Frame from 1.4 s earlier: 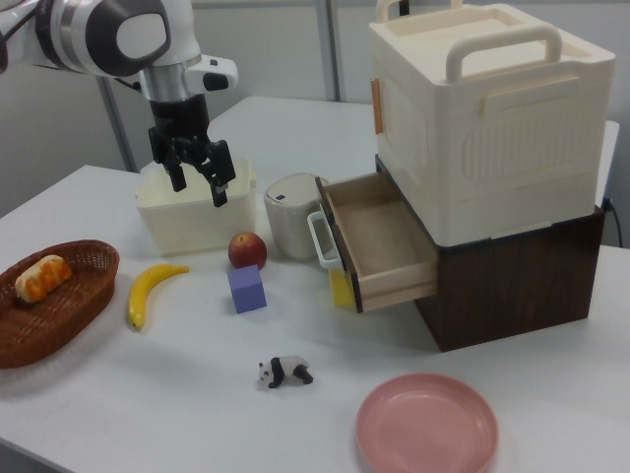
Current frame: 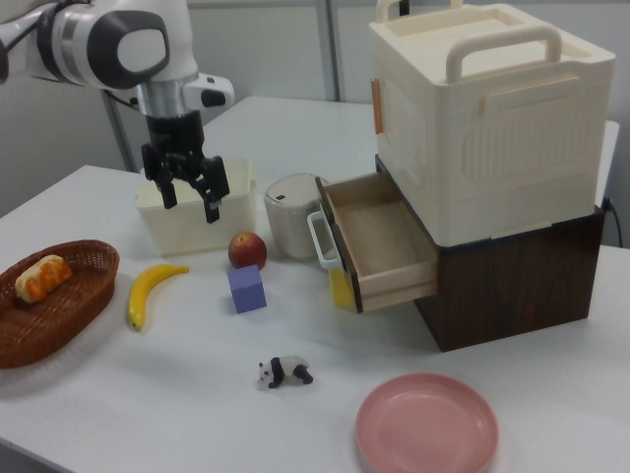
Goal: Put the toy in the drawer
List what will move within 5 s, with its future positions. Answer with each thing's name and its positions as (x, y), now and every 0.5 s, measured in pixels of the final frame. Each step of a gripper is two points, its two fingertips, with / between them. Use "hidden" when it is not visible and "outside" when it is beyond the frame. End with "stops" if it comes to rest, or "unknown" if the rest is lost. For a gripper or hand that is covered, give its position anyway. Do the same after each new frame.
panda toy: (285, 371) (285, 371) (285, 371) (285, 371) (286, 372) (287, 372) (288, 372) (294, 356) (296, 324) (291, 273) (291, 228)
gripper: (213, 219)/(173, 207) (227, 271)/(212, 249) (263, 330)/(248, 305) (281, 354)/(265, 328) (290, 375)/(274, 349) (298, 377)/(286, 358) (299, 374)/(292, 363) (301, 372)/(293, 362) (308, 319)/(300, 309) (293, 280)/(285, 269) (299, 226)/(290, 214)

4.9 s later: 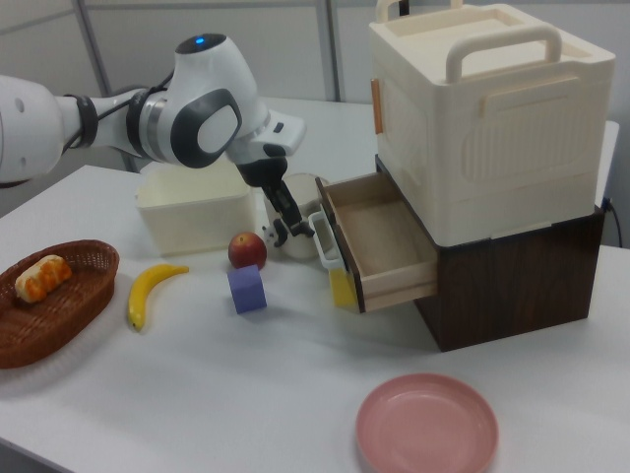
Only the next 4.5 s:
panda toy: (287, 232) (305, 215) (323, 199) (364, 228) (374, 245) (379, 259) stops
gripper: (298, 232)/(290, 220) (300, 208)/(292, 196) (336, 204)/(328, 189) (379, 230)/(370, 214) (389, 257)/(381, 244) (392, 259)/(382, 243) (394, 249)/(372, 214) (269, 182)/(247, 153) (222, 199)/(192, 188) (217, 199)/(180, 193)

